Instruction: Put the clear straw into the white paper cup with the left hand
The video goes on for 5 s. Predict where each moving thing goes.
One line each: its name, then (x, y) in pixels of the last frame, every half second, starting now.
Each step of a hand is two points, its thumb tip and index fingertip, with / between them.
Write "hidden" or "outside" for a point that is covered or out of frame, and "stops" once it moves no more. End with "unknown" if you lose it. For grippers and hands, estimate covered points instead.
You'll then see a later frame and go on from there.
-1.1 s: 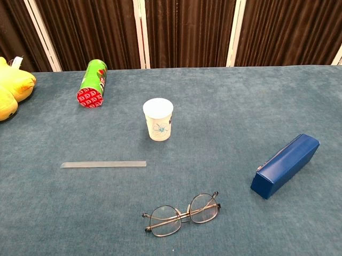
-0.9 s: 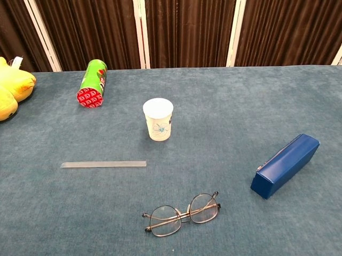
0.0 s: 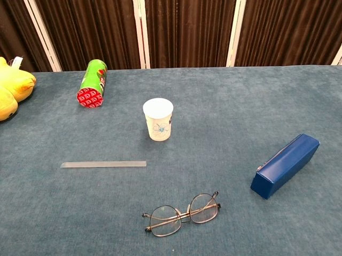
clear straw: (104, 164) (104, 164) (104, 164) (104, 164) (104, 164) (104, 164) (104, 164) (104, 164) (105, 156) (116, 119) (147, 75)
left robot hand: outside (1, 138)/(11, 116) (49, 150)/(56, 133) (76, 155)/(80, 144) (90, 160)/(93, 153) (95, 166)/(100, 157) (100, 168)/(104, 159) (105, 169)/(108, 161) (108, 160)/(110, 155) (118, 122)/(120, 117) (146, 80)/(146, 74)

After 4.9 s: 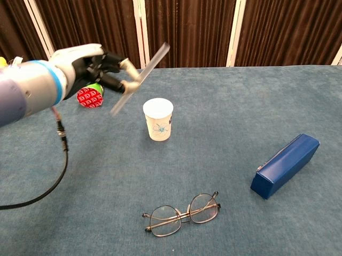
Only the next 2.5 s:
clear straw: (140, 79) (165, 63) (171, 67) (163, 84) (164, 100) (164, 100)
left robot hand: (138, 85)/(138, 78) (166, 67)/(166, 62) (173, 70)/(172, 65) (163, 83)/(163, 76) (145, 91)/(147, 78) (106, 103)/(113, 81)

